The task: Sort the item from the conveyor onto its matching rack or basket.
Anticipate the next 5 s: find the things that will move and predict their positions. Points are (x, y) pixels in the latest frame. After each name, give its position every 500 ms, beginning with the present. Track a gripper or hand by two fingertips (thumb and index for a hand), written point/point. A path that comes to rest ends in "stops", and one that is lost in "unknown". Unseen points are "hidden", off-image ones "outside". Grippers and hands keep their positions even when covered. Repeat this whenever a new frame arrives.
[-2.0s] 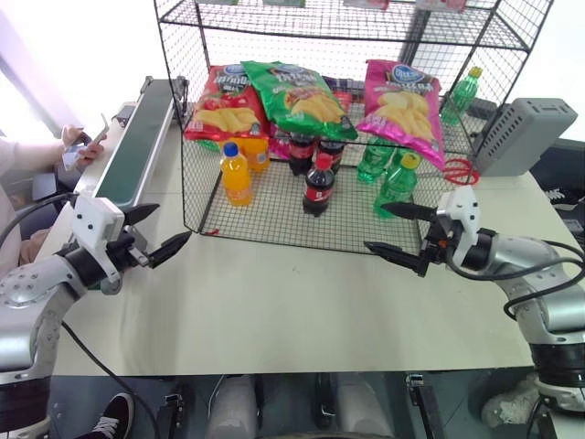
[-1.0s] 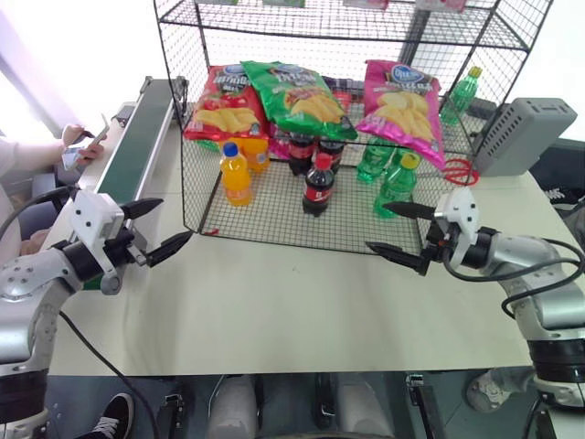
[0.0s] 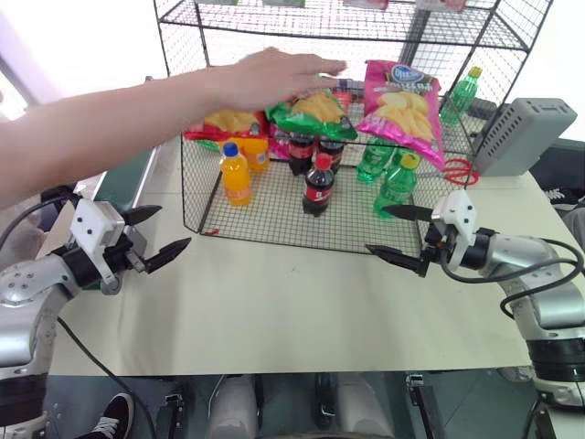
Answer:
pink chip bag: (403, 110) (281, 101) (129, 90) (49, 73) (154, 80) (155, 97) (142, 112) (125, 133) (113, 157) (103, 184) (90, 217)
left gripper: (163, 207)/(192, 238) (162, 208)/(191, 238) (160, 209)/(190, 239) (160, 203)/(190, 235) (157, 206)/(188, 237) (157, 213)/(187, 245) (131, 222)/(162, 256) (69, 232)/(107, 271) (48, 262)/(84, 298) (28, 262)/(65, 296) (35, 260)/(71, 295)
right gripper: (382, 209)/(365, 245) (379, 208)/(363, 245) (375, 206)/(359, 244) (372, 206)/(357, 243) (372, 206)/(356, 244) (369, 206)/(355, 245) (348, 209)/(337, 249) (307, 216)/(300, 258) (292, 216)/(286, 261) stops
reaching human hand: (336, 82)/(346, 64) outside outside (20, 44)/(41, 52) (155, 76)/(163, 91) (170, 90)/(178, 102) (165, 86)/(173, 99) outside outside outside outside

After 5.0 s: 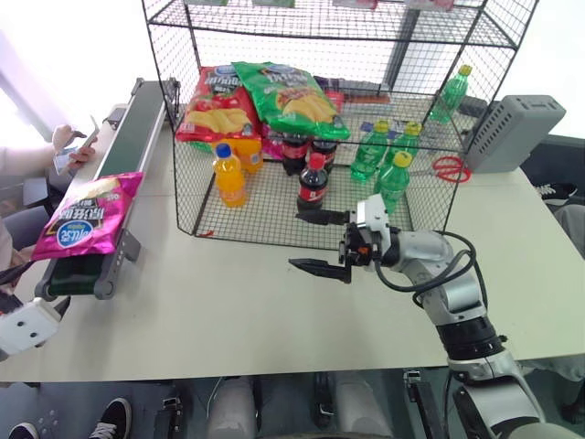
pink chip bag: (90, 217) (75, 254) (73, 237) (165, 298) (230, 236) (265, 208) (279, 198) (298, 188) (345, 160) (392, 132) (404, 116)
left gripper: (35, 260)/(71, 295) (57, 242)/(62, 262) (60, 242)/(67, 256) (150, 264)/(146, 273) (199, 203)/(195, 213) (219, 169)/(215, 180) (236, 158)/(233, 169) (245, 153)/(244, 169) (235, 156)/(243, 179) (225, 160)/(243, 190) (221, 165)/(242, 199)
right gripper: (295, 215)/(288, 261) (300, 219)/(293, 264) (302, 214)/(295, 259) (309, 228)/(309, 267) (329, 238)/(330, 270) (332, 234)/(331, 255) (320, 231)/(316, 244) (322, 223)/(317, 229) (372, 183)/(372, 183) (422, 143)/(426, 137) (432, 127)/(444, 108)

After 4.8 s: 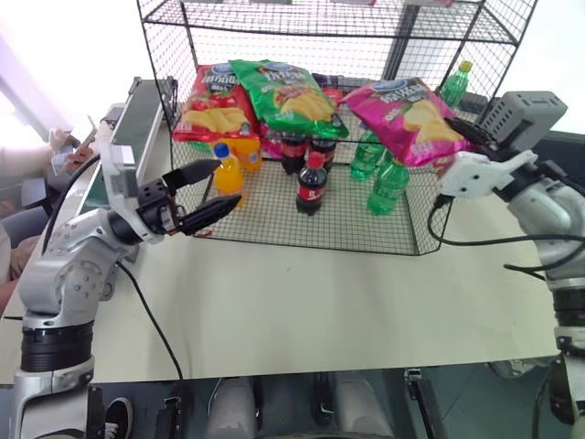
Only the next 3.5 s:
pink chip bag: (408, 121) (399, 109) (392, 94) (392, 87) (391, 88) (394, 94) (397, 100) (397, 102)
left gripper: (221, 162)/(242, 196) (221, 169)/(243, 203) (222, 177)/(244, 211) (223, 183)/(245, 216) (227, 185)/(249, 218) stops
right gripper: (439, 125)/(443, 117) (422, 128)/(445, 94) (405, 126)/(443, 71) (398, 120)/(418, 91) (414, 104)/(418, 95) (409, 121)/(423, 92) (404, 137)/(428, 88) (405, 142)/(433, 90)

